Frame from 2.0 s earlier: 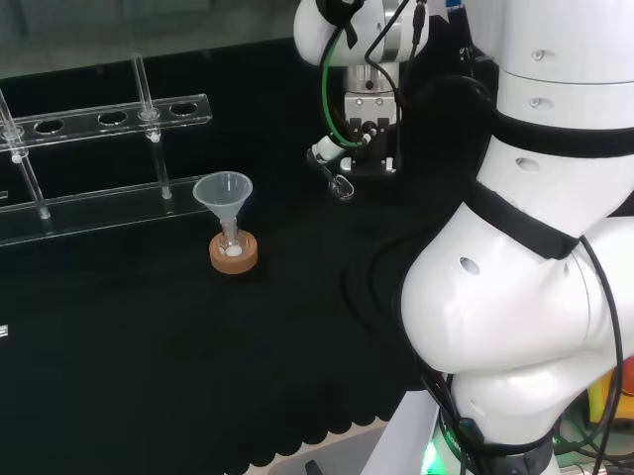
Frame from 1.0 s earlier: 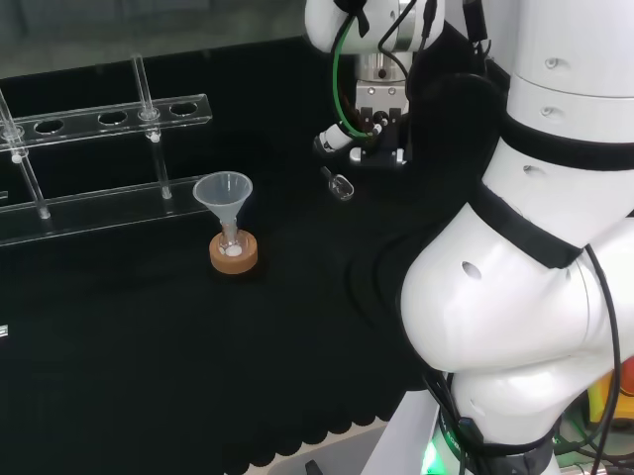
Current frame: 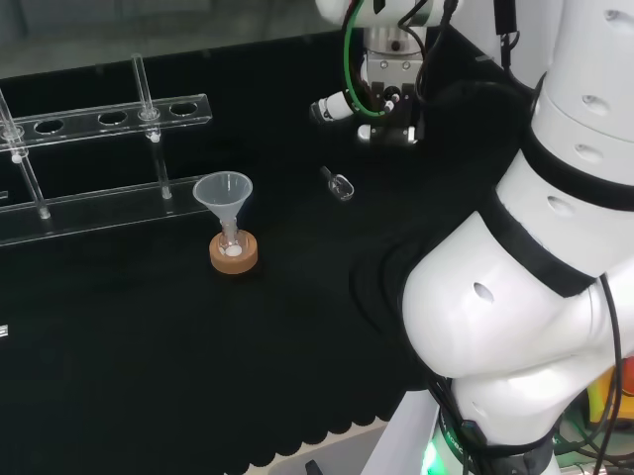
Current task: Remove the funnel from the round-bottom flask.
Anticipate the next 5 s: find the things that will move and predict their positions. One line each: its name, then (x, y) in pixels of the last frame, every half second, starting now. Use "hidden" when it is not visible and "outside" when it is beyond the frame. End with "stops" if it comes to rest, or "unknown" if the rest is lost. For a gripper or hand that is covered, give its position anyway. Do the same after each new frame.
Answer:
robot's hand: (345, 88) (328, 78) (313, 78) (296, 62) (274, 59) (245, 67) (226, 76) (215, 93) (205, 115) (195, 136) (196, 143)

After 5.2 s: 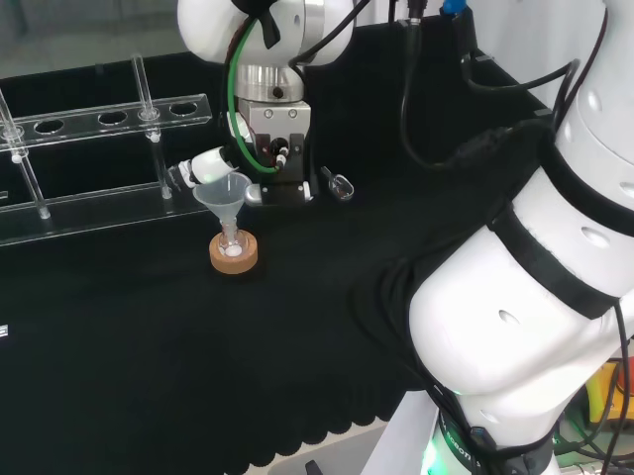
robot's hand: (198, 149) (200, 164) (203, 163) (205, 165) (204, 171) (203, 174) (203, 181) (203, 186) (203, 188) (208, 192) (215, 192)

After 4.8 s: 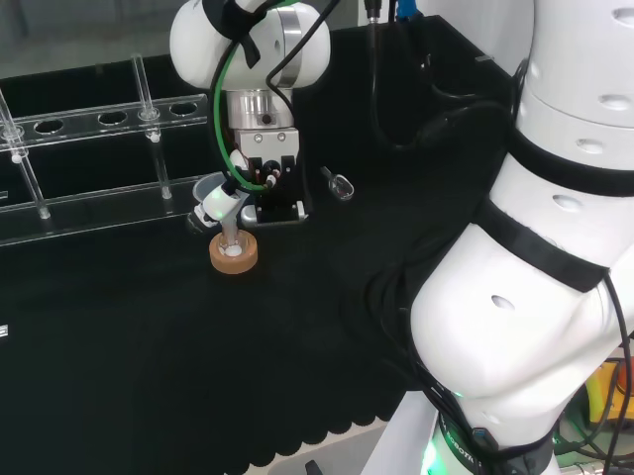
translucent plastic funnel: (224, 199) (224, 199) (224, 199) (224, 199) (224, 199) (226, 198) (227, 197) (228, 196) (228, 193) (227, 189) (227, 184)
robot's hand: (213, 193) (225, 196) (228, 197) (231, 199) (231, 202) (235, 202) (236, 201) (238, 203) (238, 201) (239, 198) (239, 192)

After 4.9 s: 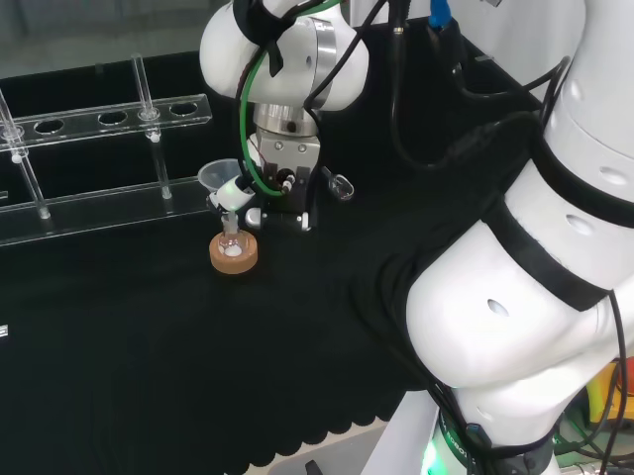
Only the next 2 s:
translucent plastic funnel: (227, 186) (227, 178) (227, 170) (230, 162) (231, 153)
robot's hand: (239, 194) (240, 187) (240, 179) (241, 170) (243, 161)

